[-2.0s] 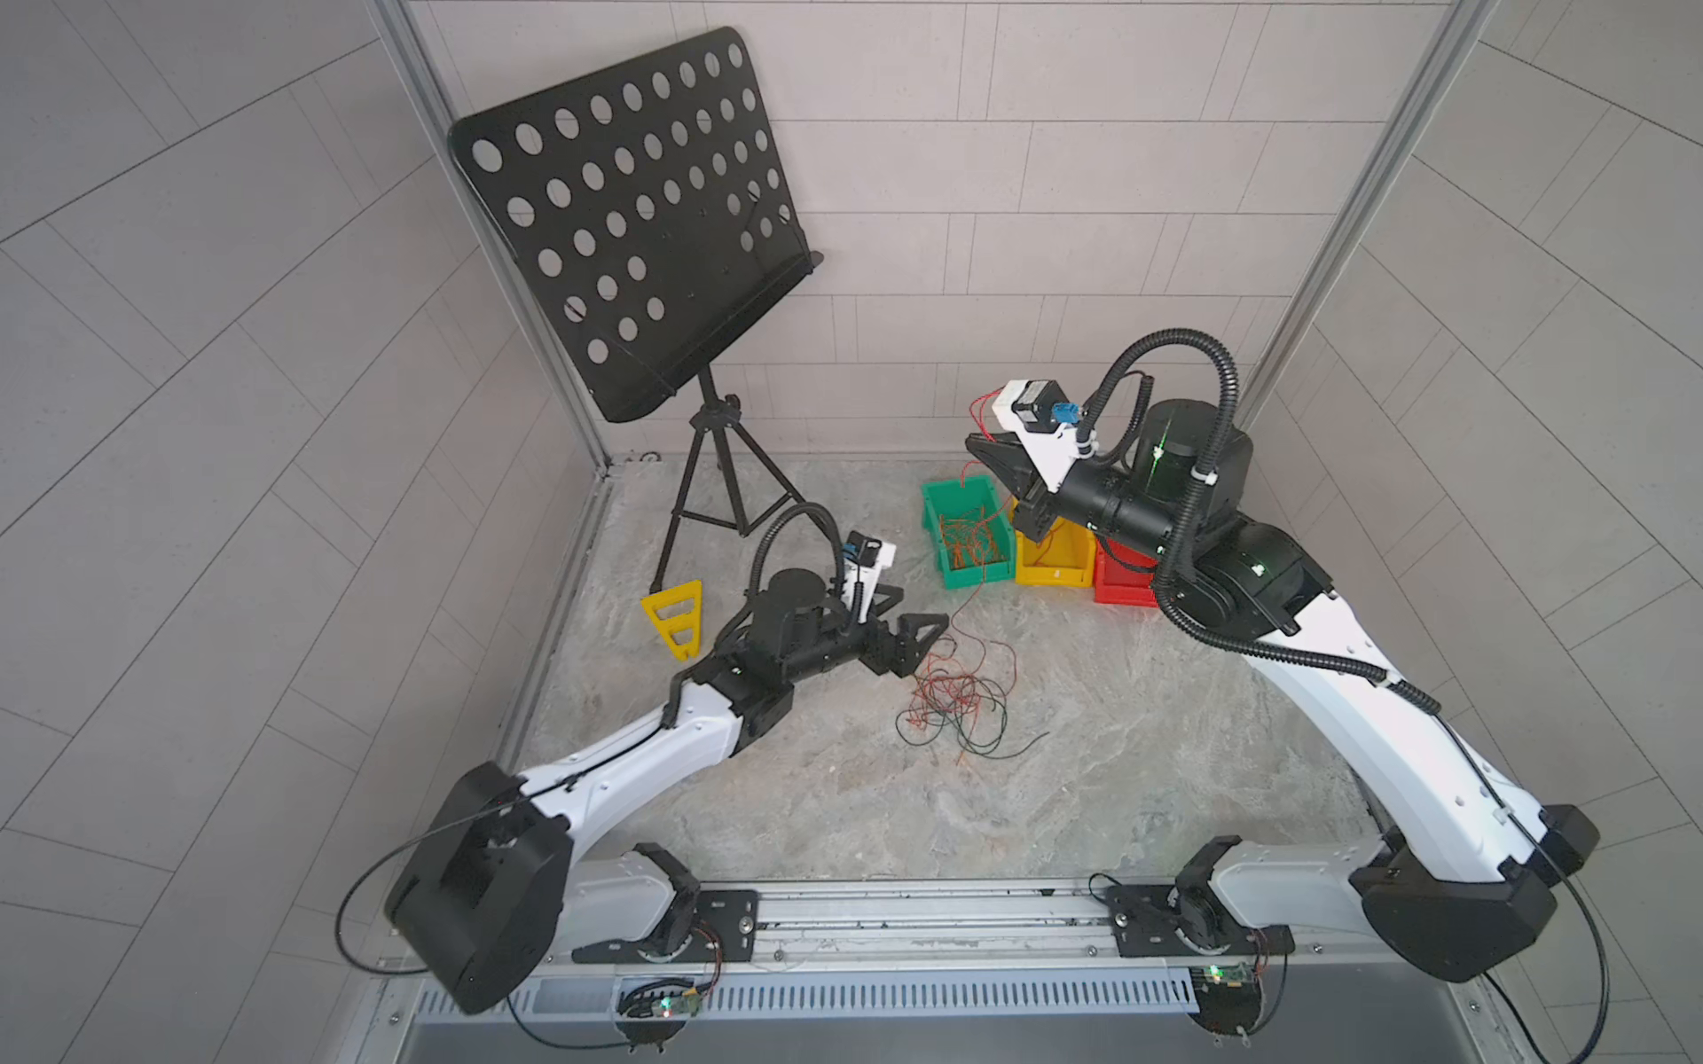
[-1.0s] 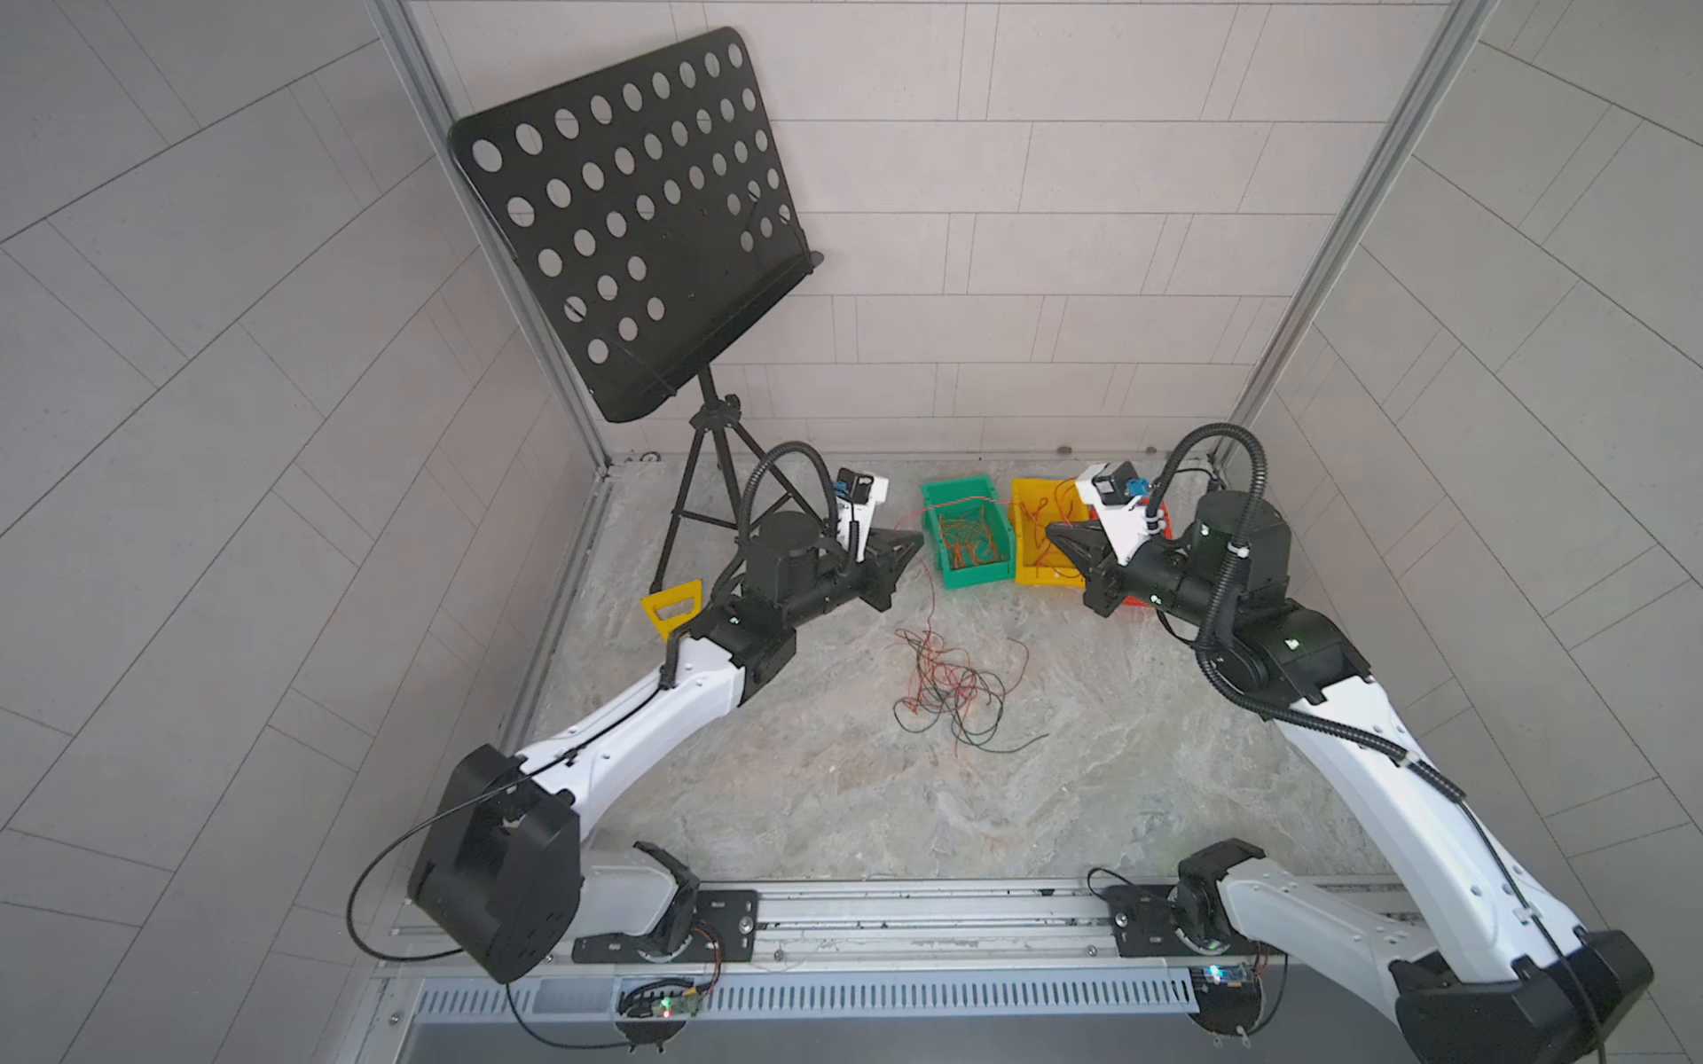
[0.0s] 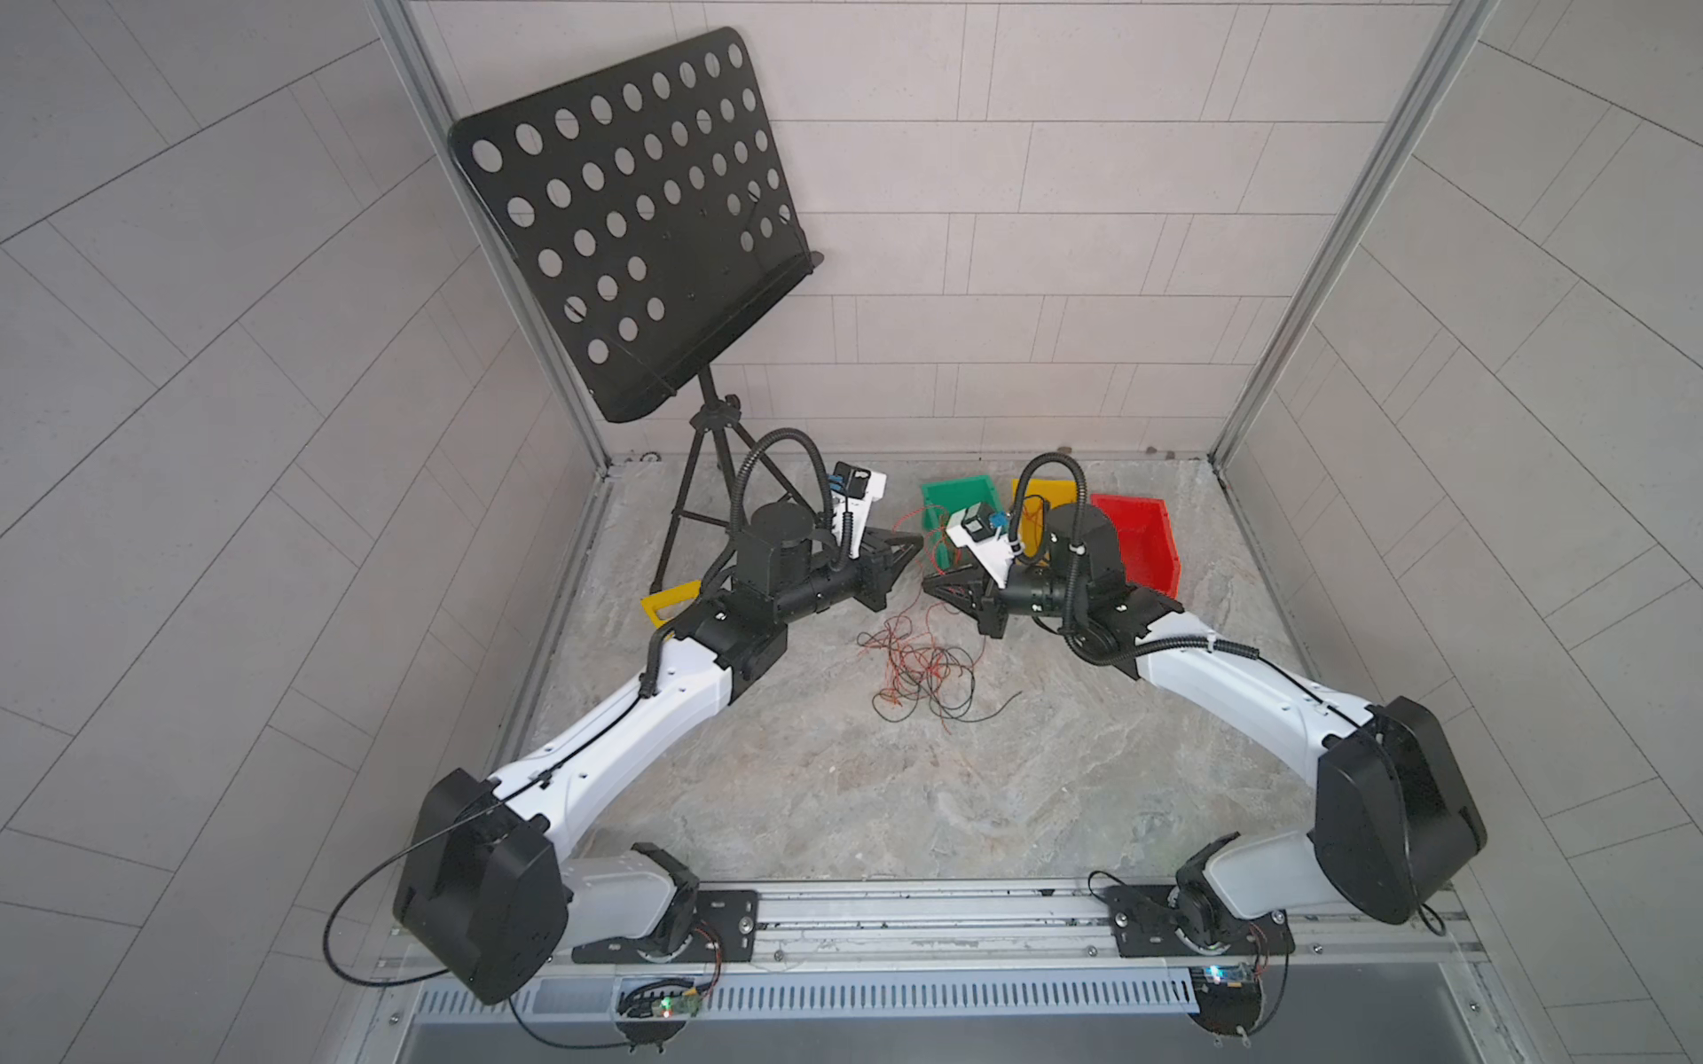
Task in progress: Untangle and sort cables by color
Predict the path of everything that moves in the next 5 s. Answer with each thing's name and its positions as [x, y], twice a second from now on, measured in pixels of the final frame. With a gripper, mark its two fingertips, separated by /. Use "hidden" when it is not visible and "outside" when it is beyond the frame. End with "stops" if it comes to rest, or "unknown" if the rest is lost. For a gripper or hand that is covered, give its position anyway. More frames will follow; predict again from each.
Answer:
red cable: [915, 641] [914, 639] [927, 606] [959, 536] [985, 481] [1133, 375] [1283, 268] [1214, 298] [1148, 305] [1152, 296] [1153, 289]
red cable: [918, 673] [918, 673] [927, 664] [947, 644] [947, 657] [937, 658] [926, 657] stops
dark green cable: [937, 692] [937, 692] [942, 691] [954, 689] [926, 692] [913, 689] [902, 686] stops
left gripper: [923, 543]/[918, 537] [923, 543]/[918, 537] [923, 564]/[906, 553] [921, 608]/[879, 586] [967, 621]/[946, 611] [939, 631]/[930, 626] [910, 642]/[901, 637] [910, 621]/[877, 610] [871, 602]/[815, 586] [850, 607]/[795, 596] [849, 609]/[793, 596]
right gripper: [921, 585]/[926, 580] [917, 583]/[922, 578] [929, 559]/[934, 554] [957, 509]/[962, 504] [969, 497]/[974, 491] [1102, 389]/[1110, 381] [1240, 276]/[1250, 266] [1191, 312]/[1199, 304] [1134, 321]/[1142, 315] [1141, 309]/[1149, 303] [1146, 301]/[1154, 295]

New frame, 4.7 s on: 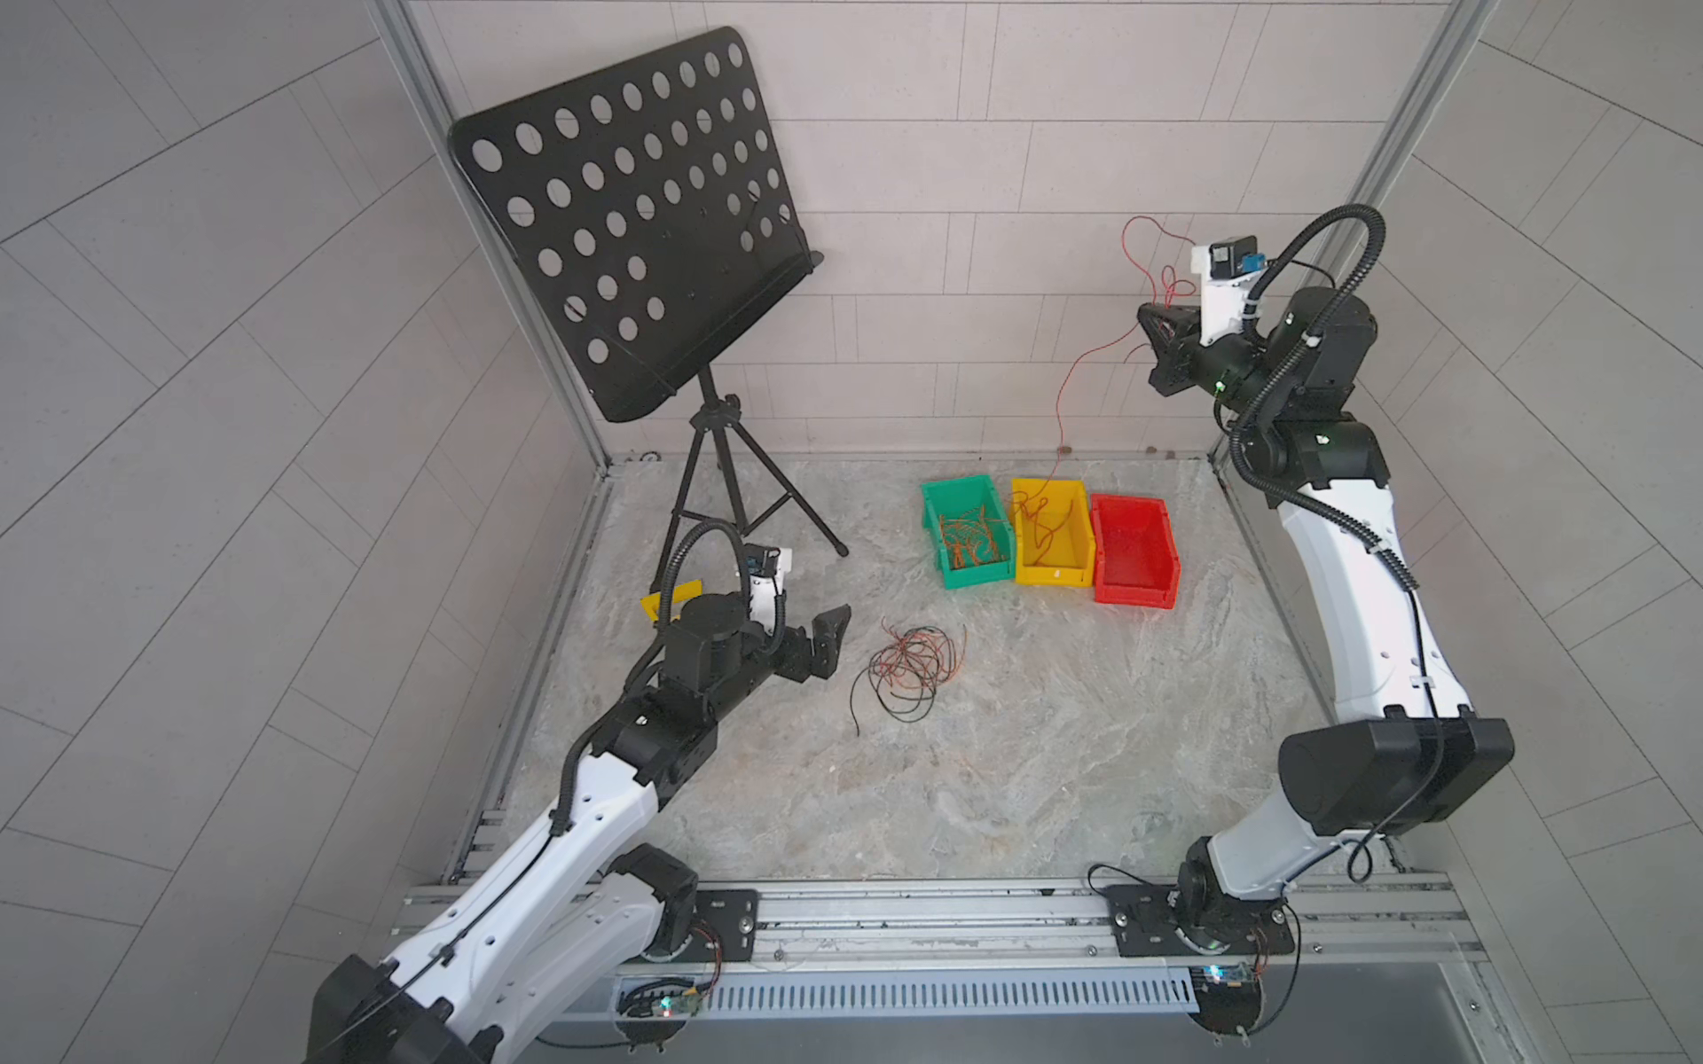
red cable: [1142, 301] [1158, 284] [1133, 334] [1111, 380] [1113, 395] [1104, 412] [1086, 430] [1057, 470] [1050, 511] [1051, 525] [1053, 530]
right gripper: [1136, 314]/[1144, 306] [1151, 295]/[1159, 289] [1130, 351]/[1138, 345] [1114, 401]/[1122, 396] [1114, 410]/[1122, 404] [1104, 427]/[1112, 422] [1087, 448]/[1095, 442] [1052, 476]/[1058, 469] [1041, 507]/[1046, 501] [1046, 519]/[1052, 513] [1045, 523]/[1051, 518]

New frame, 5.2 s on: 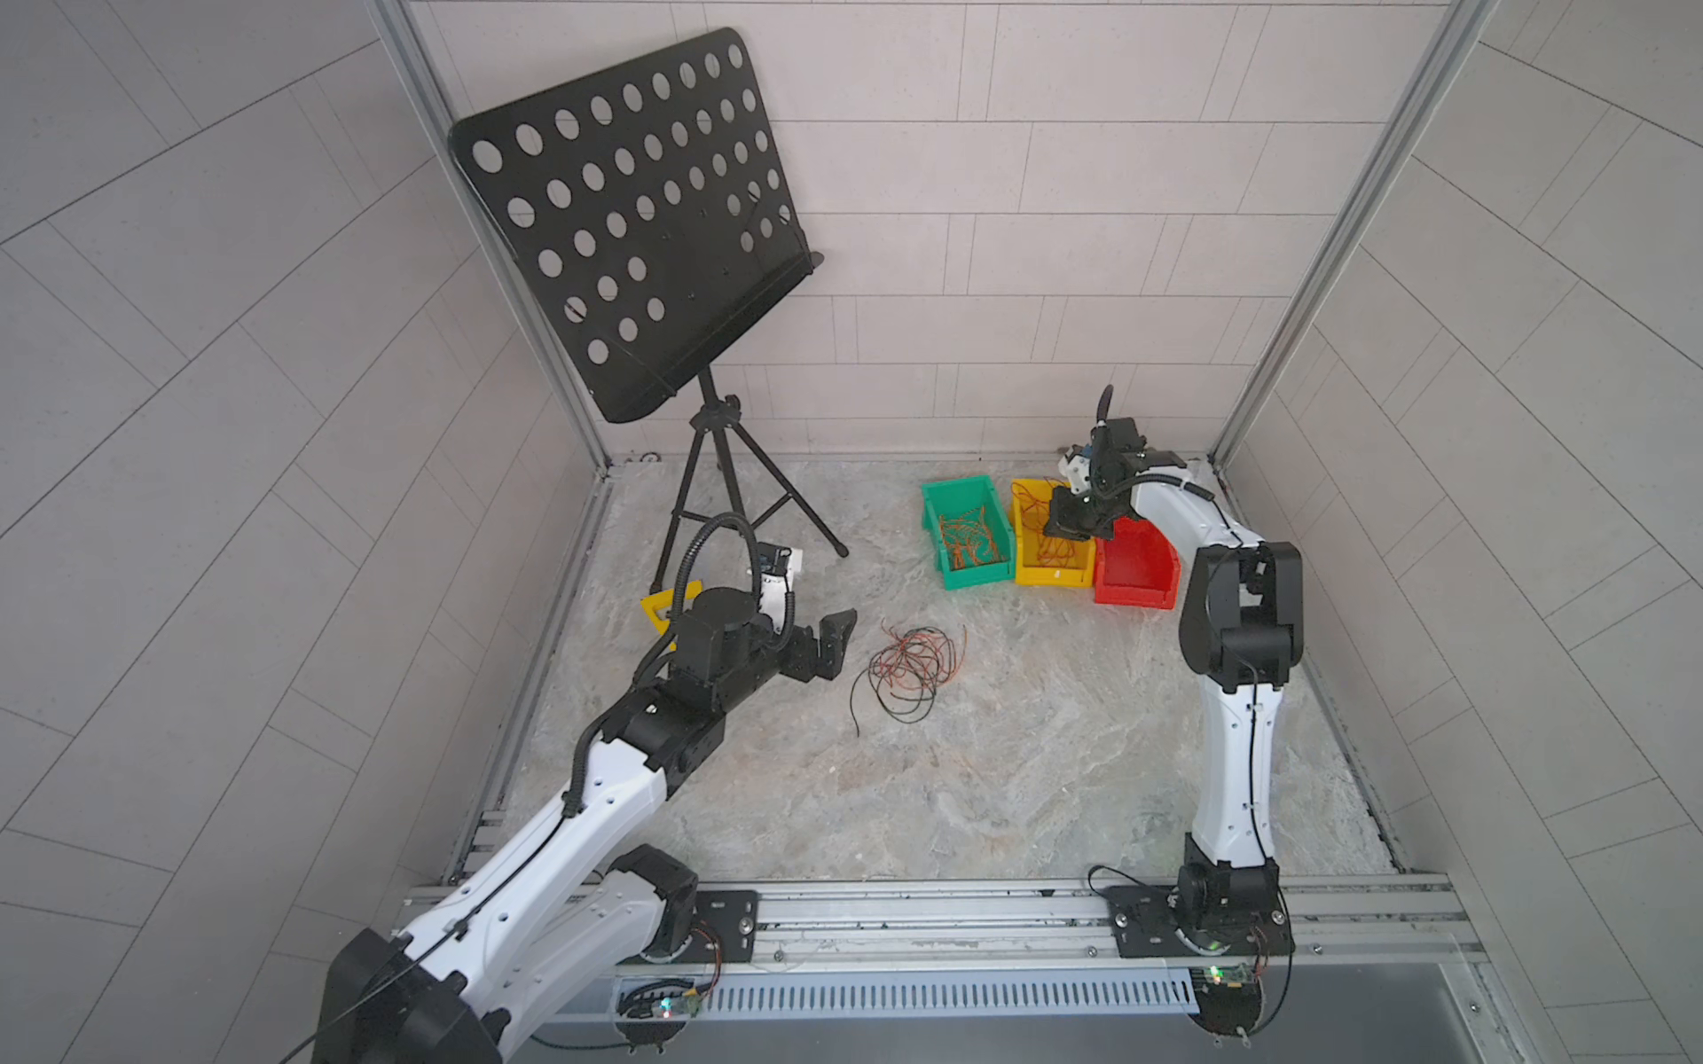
red cable: [918, 657] [918, 657] [918, 657] [918, 657] [918, 657] [918, 657] [920, 648] [934, 616] [986, 520] [1075, 437] [1109, 419]
dark green cable: [907, 676] [907, 676] [907, 676] [907, 676] [907, 676] [907, 676] [907, 675] [908, 670] [919, 661] [936, 641] [908, 662]
left gripper: [857, 612]/[801, 596] [860, 612]/[801, 596] [860, 612]/[801, 596] [863, 617]/[809, 602] [880, 644]/[849, 630] [884, 651]/[857, 638] [892, 647]/[866, 633] [933, 633]/[908, 619] [920, 636]/[912, 630] [901, 642]/[889, 636] [892, 630]/[870, 622]
right gripper: [1043, 527]/[1048, 521] [1046, 528]/[1052, 523] [1039, 538]/[1047, 528] [1037, 527]/[1039, 496] [951, 606]/[967, 579] [928, 650]/[940, 630] [933, 630]/[939, 624] [936, 578]/[941, 573] [1003, 481]/[1009, 476] [1102, 403]/[1107, 398] [1136, 387]/[1141, 382]

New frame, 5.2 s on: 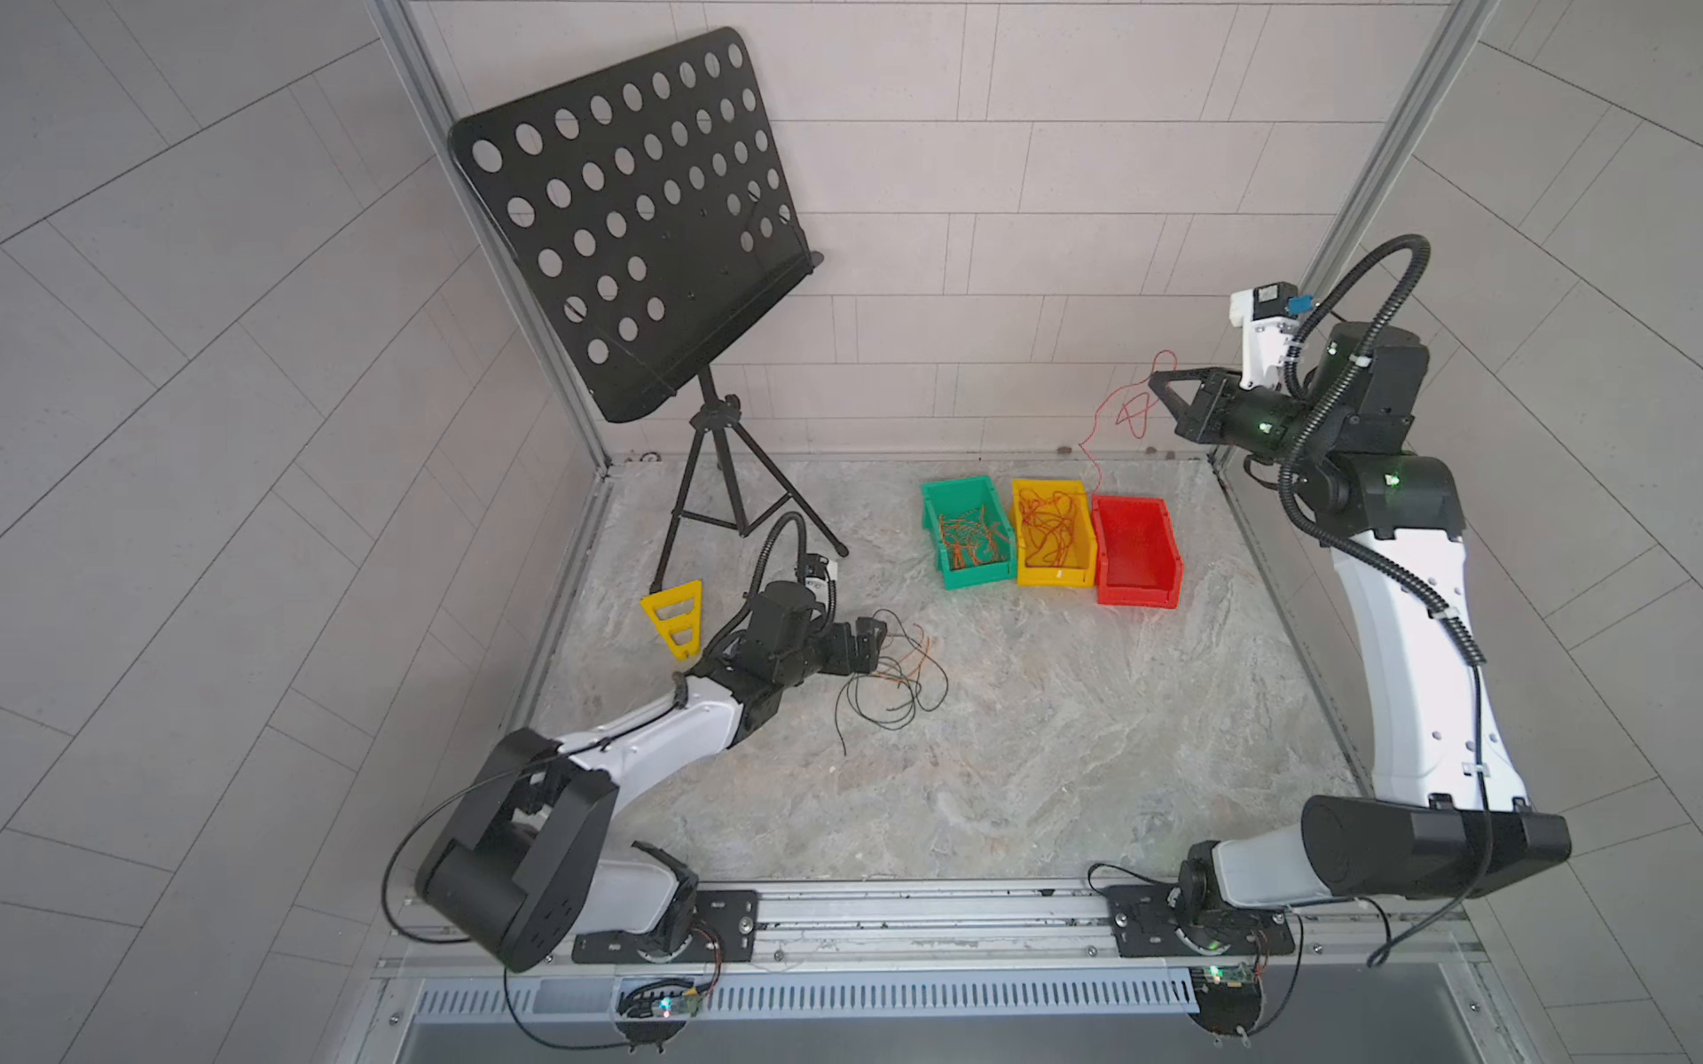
red cable: [1123, 412] [1109, 421] [1103, 413] [1090, 438] [1073, 487] [1061, 520] [1055, 533] stops
left gripper: [889, 625]/[862, 617] [860, 610]/[816, 606] [839, 605]/[788, 603] [833, 608]/[782, 604] [831, 609]/[781, 604] [830, 609]/[780, 604] [832, 610]/[781, 605] [834, 615]/[784, 608] [843, 633]/[798, 623] [861, 658]/[831, 645] [878, 672]/[861, 657]
right gripper: [1150, 380]/[1155, 375] [1125, 394]/[1130, 389] [1118, 385]/[1123, 380] [1103, 410]/[1108, 405] [1078, 453]/[1084, 447] [1059, 486]/[1062, 479] [1048, 519]/[1048, 504] [1055, 518]/[1053, 489] [1035, 512]/[1039, 484] [954, 582]/[961, 562] [892, 633]/[901, 622]

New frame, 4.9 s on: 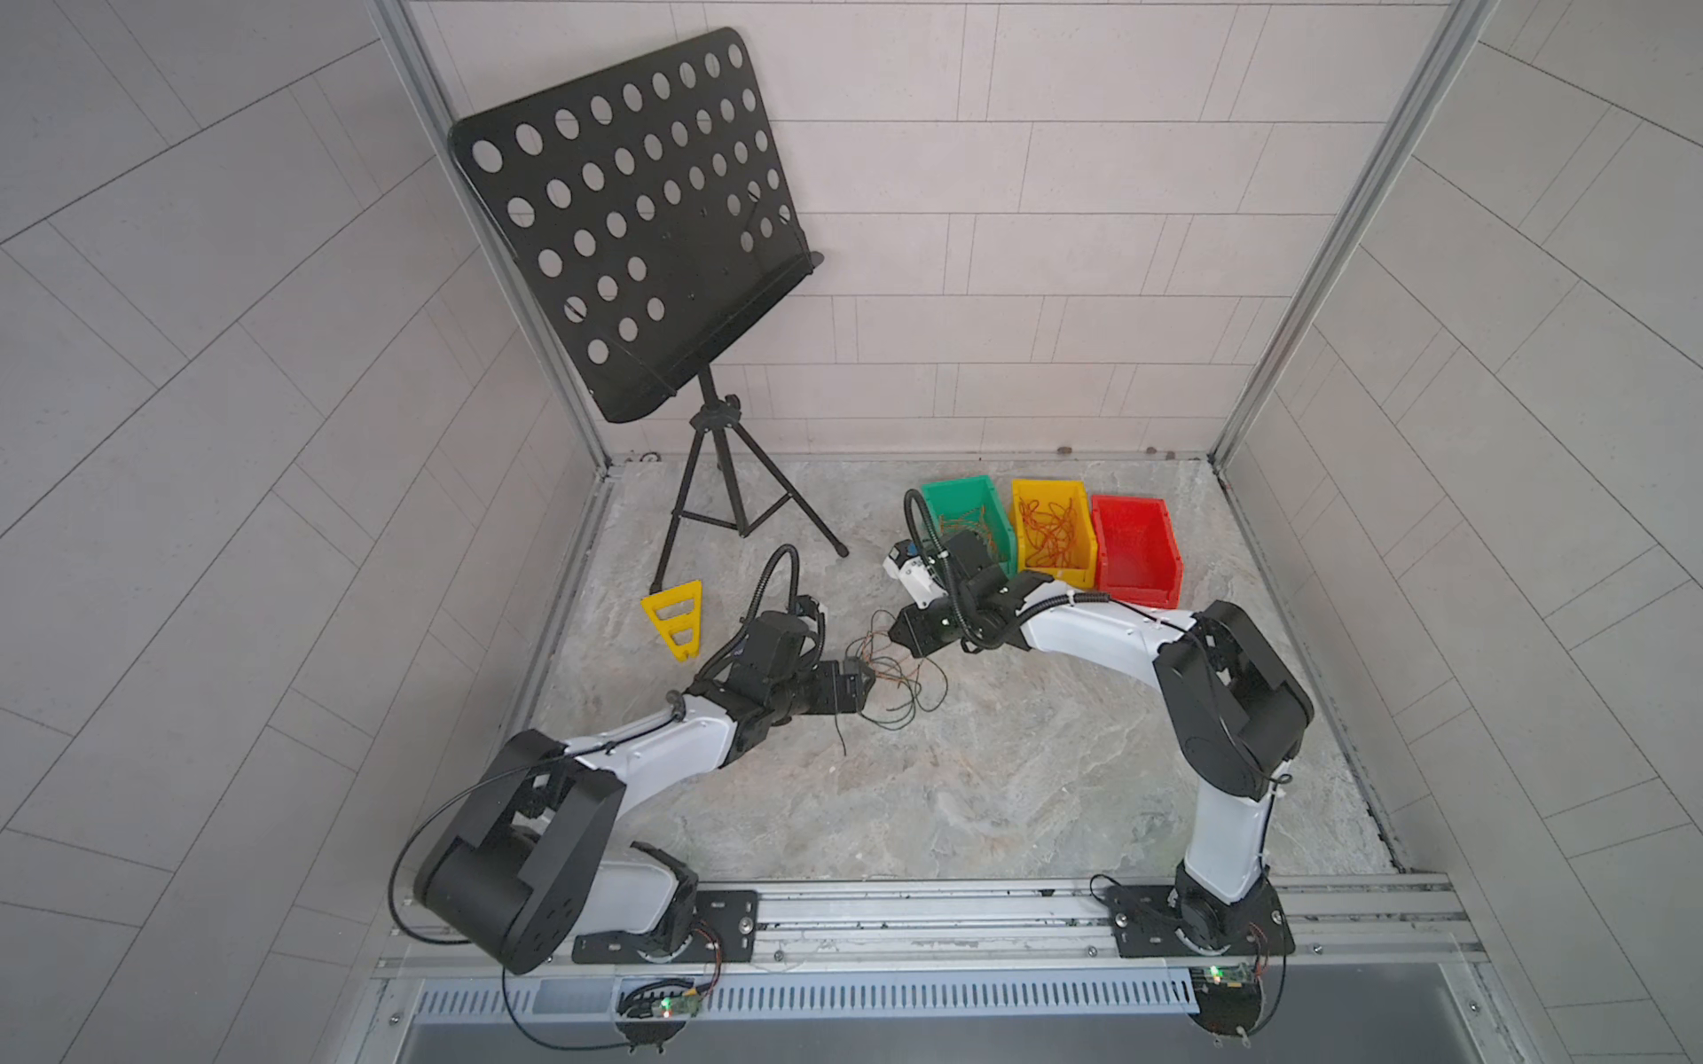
dark green cable: [897, 670] [914, 636] [984, 514] [1114, 421] [1145, 465] [1147, 521] [1138, 540] stops
left gripper: [876, 678]/[857, 662] [886, 652]/[876, 642] [883, 653]/[874, 644] [879, 652]/[866, 642] [870, 629]/[842, 619] [833, 616]/[790, 616] [824, 622]/[779, 620] [822, 622]/[777, 620] [822, 622]/[777, 620] [836, 653]/[801, 647] [845, 665]/[815, 655]
right gripper: [889, 638]/[899, 625] [918, 589]/[923, 584] [1011, 454]/[1016, 448] [1134, 373]/[1139, 368] [1161, 417]/[1166, 412] [1166, 479]/[1169, 471] [1147, 496]/[1149, 484] [1139, 519]/[1136, 495] [1147, 508]/[1158, 479] [988, 584]/[1012, 559] [890, 654]/[907, 636]

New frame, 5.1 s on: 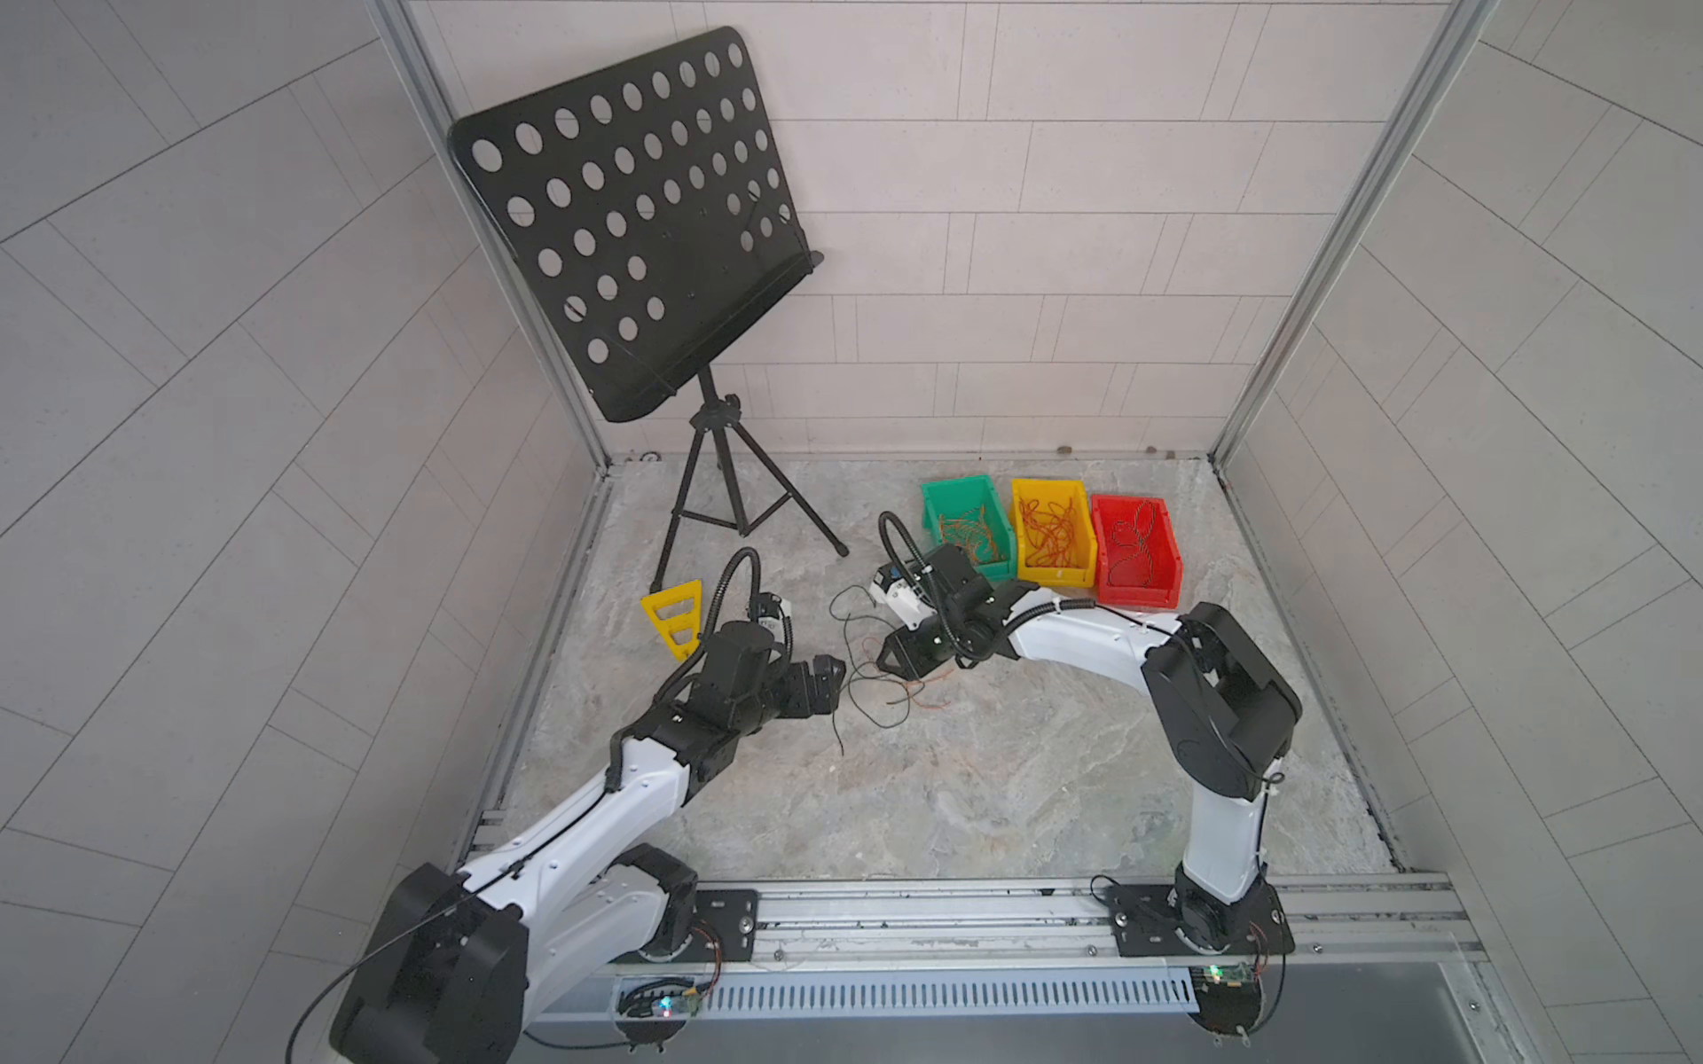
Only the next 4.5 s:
orange cable: [910, 678] [933, 645] [974, 586] [991, 532] [971, 530] stops
left gripper: [846, 665]/[817, 654] [883, 651]/[846, 642] [911, 640]/[871, 632] [913, 635]/[870, 624] [897, 634]/[848, 621] [884, 637]/[833, 624] [868, 640]/[817, 629] [840, 641]/[799, 638] [824, 643]/[791, 643] [820, 642]/[788, 642]
right gripper: [878, 665]/[891, 649] [916, 610]/[924, 600] [969, 532]/[974, 526] [987, 477]/[993, 472] [970, 492]/[974, 486] [968, 528]/[968, 515] [966, 542]/[964, 518] [920, 575]/[929, 552] [873, 619]/[883, 603] [869, 626]/[872, 617]

